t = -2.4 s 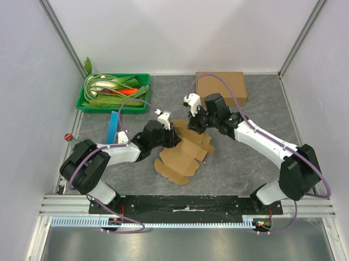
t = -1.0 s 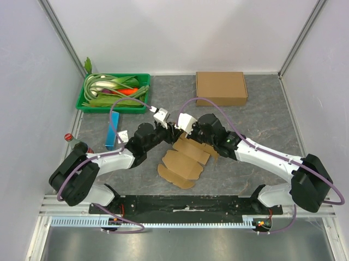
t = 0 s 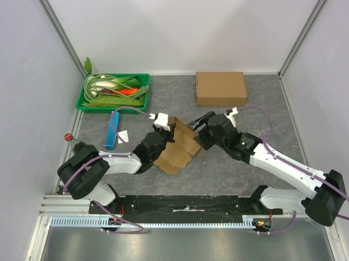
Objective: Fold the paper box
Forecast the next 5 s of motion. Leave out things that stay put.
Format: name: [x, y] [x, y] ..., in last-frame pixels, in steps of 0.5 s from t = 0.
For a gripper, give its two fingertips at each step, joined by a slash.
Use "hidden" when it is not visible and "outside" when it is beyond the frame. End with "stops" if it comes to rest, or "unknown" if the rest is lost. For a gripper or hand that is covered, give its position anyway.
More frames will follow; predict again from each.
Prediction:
brown foldable cardboard box: [178, 146] [178, 147] [179, 147] [181, 147] [187, 148] [192, 149] [195, 150] [199, 151] [206, 153] [204, 154] [204, 155]
robot's left gripper: [175, 123]/[175, 123] [172, 124]/[172, 124] [173, 125]/[173, 125] [174, 125]/[174, 125] [170, 131]/[184, 134] [148, 137]/[163, 136] [167, 137]/[167, 137] [181, 143]/[181, 143] [187, 146]/[188, 147] [179, 152]/[183, 155] [162, 138]/[167, 139]
robot's right gripper: [187, 124]/[194, 136] [188, 119]/[191, 131] [186, 116]/[187, 124] [186, 118]/[187, 122] [190, 126]/[190, 126] [194, 130]/[194, 130] [195, 130]/[195, 130] [197, 132]/[197, 132] [202, 135]/[202, 135] [205, 137]/[205, 137] [205, 137]/[205, 137]

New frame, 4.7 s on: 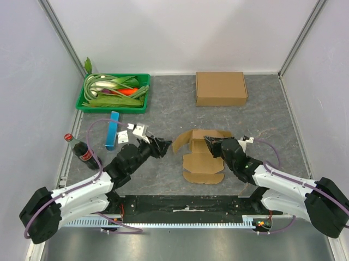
robot's left gripper: [164, 139]/[171, 141] [170, 141]/[177, 144] [182, 145]/[189, 151] [185, 151]/[188, 153] [162, 140]/[171, 144] [179, 141]/[186, 149] [191, 144]/[193, 147] [195, 141]/[196, 142] [195, 136]/[196, 137] [194, 135]/[194, 135] [193, 134]/[193, 134]

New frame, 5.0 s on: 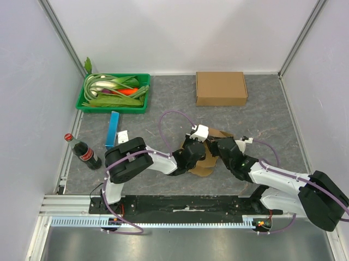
brown foldable cardboard box: [205, 151] [203, 152] [201, 153] [201, 153] [201, 154] [201, 154] [198, 151] [194, 152] [190, 152] [188, 153] [187, 153]
robot's left gripper: [193, 134]/[193, 134] [179, 142]/[189, 148] [176, 132]/[185, 136] [184, 144]/[191, 149] [187, 140]/[194, 144] [187, 138]/[194, 142] [190, 134]/[192, 135] [186, 136]/[186, 136] [180, 137]/[180, 137] [175, 138]/[175, 138] [174, 138]/[174, 138]
robot's right gripper: [205, 136]/[205, 136] [203, 137]/[203, 137] [202, 133]/[210, 144] [214, 139]/[230, 139] [191, 124]/[191, 124] [190, 131]/[190, 131] [219, 126]/[226, 127] [203, 138]/[212, 141] [197, 134]/[197, 134] [198, 139]/[206, 140] [206, 148]/[206, 148]

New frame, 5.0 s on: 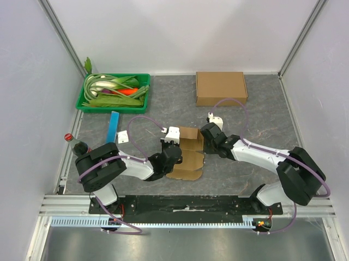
robot's right gripper: [206, 148]/[206, 148] [202, 146]/[202, 146] [192, 145]/[192, 145] [201, 150]/[210, 149] [208, 131]/[216, 125] [205, 134]/[206, 133] [201, 139]/[201, 139] [197, 145]/[204, 144] [212, 136]/[224, 135] [199, 152]/[209, 146] [193, 146]/[199, 141]

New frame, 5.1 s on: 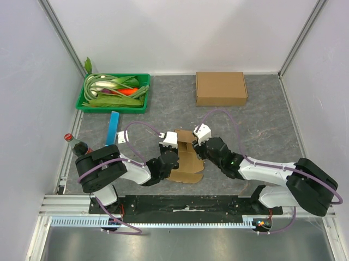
brown foldable cardboard box: [186, 156] [186, 156] [186, 155] [187, 155] [188, 155] [189, 154] [192, 149] [192, 144] [190, 142] [191, 144] [188, 134]
robot's left gripper: [175, 141]/[175, 141] [175, 142]/[175, 142] [175, 142]/[175, 142] [177, 141]/[177, 141] [177, 141]/[177, 141] [175, 142]/[175, 142] [169, 147]/[184, 146] [179, 151]/[188, 166] [193, 155]/[195, 164] [195, 152]/[195, 152] [194, 117]/[194, 117]
robot's right gripper: [194, 146]/[199, 142] [195, 142]/[199, 140] [197, 138]/[197, 138] [200, 140]/[200, 140] [196, 143]/[214, 142] [198, 166]/[212, 169] [194, 172]/[194, 172] [199, 157]/[199, 157] [195, 153]/[195, 153] [215, 116]/[226, 126] [200, 143]/[215, 139]

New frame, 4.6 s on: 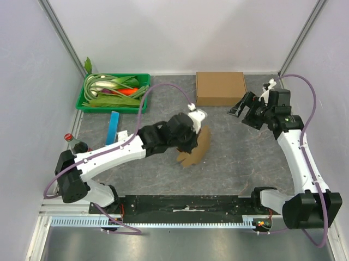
brown foldable cardboard box: [192, 144] [186, 131] [184, 140] [192, 131] [199, 126] [199, 127] [197, 129] [195, 132] [193, 134] [192, 134] [190, 133]
small white packet: [123, 136] hidden hidden hidden [123, 136] [123, 136] [144, 140] [166, 145] [188, 149] stops
robot's left gripper: [196, 144]/[196, 144] [197, 114]/[197, 114] [189, 123]/[189, 123] [154, 129]/[171, 123] [126, 139]/[140, 136] [119, 132]/[131, 130] [127, 134]/[127, 134] [160, 128]/[160, 128] [184, 132]/[196, 130] [164, 118]/[175, 123] [174, 113]/[178, 120]
robot's right gripper: [228, 112]/[241, 120] [196, 149]/[211, 140] [194, 136]/[209, 131] [205, 129]/[205, 129] [214, 124]/[214, 124] [213, 126]/[213, 126] [212, 127]/[212, 127] [209, 129]/[209, 129] [205, 128]/[205, 128] [204, 126]/[204, 126] [202, 126]/[202, 126]

